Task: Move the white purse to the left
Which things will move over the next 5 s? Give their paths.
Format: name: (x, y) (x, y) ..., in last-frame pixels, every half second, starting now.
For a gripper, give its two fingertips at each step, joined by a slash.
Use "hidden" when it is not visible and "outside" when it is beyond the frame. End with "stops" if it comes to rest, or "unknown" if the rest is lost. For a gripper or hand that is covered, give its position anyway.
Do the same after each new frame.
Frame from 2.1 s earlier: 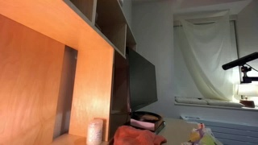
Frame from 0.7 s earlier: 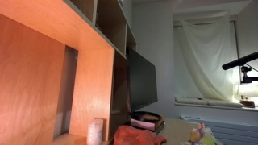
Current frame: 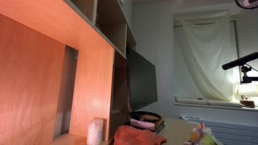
gripper: outside (256, 42)/outside (245, 42)/outside (244, 43)/outside (231, 50)/outside (204, 66)/(242, 59) (192, 85)/(224, 79) (186, 101)/(215, 96) (185, 109)/(214, 104) (197, 108)/(228, 101) (213, 109)/(248, 100)

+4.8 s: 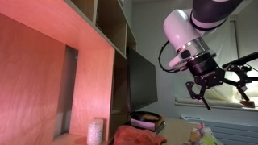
gripper: (210, 109)/(244, 101) (207, 106)/(241, 99) (189, 105)/(221, 102) (190, 108)/(222, 105) (189, 122)/(220, 119) (186, 131)/(215, 129) (182, 135)/(210, 133) (181, 138)/(209, 135) (182, 138)/(209, 135) (181, 141)/(206, 138) (185, 141)/(199, 140)

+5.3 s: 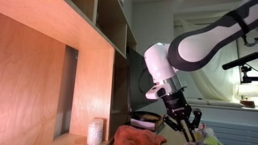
gripper: (188, 141)/(194, 140) (192, 142)/(200, 140) (188, 141)/(211, 136) (187, 140)/(214, 134) (191, 141)/(214, 136) (199, 142)/(207, 140) (203, 141)/(204, 140) (199, 141)/(215, 137) (193, 141)/(221, 135) (194, 143)/(223, 137) (194, 143)/(223, 138)

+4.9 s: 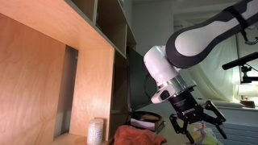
gripper: (194, 143)/(223, 138) (199, 143)/(219, 141) (206, 143)/(212, 143) outside/(221, 141) outside/(226, 139) (192, 140)/(222, 136) (199, 136)/(231, 131) (199, 137)/(232, 133) outside/(237, 141) outside/(237, 142) (201, 143)/(232, 139)

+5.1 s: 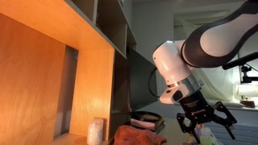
gripper: (200, 142)/(231, 138) (195, 138)/(225, 134) (189, 139)/(218, 136) outside outside outside (181, 143)/outside (185, 142)/outside (186, 140)/outside stops

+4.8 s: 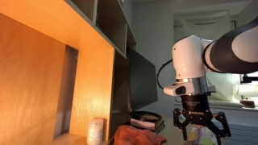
small white patterned purse: (195, 143) (195, 143) (195, 143) (199, 143) (199, 143) (199, 142) (199, 142) (200, 141) (200, 141) (200, 141) (198, 139)
gripper: (187, 140)/outside (188, 142)/outside (191, 143)/outside outside (201, 143)/(202, 143) (201, 142)/(202, 143) (199, 134)/(200, 134) (200, 134)/(201, 134) (202, 133)/(203, 134) (202, 128)/(203, 129) (204, 124)/(205, 125)

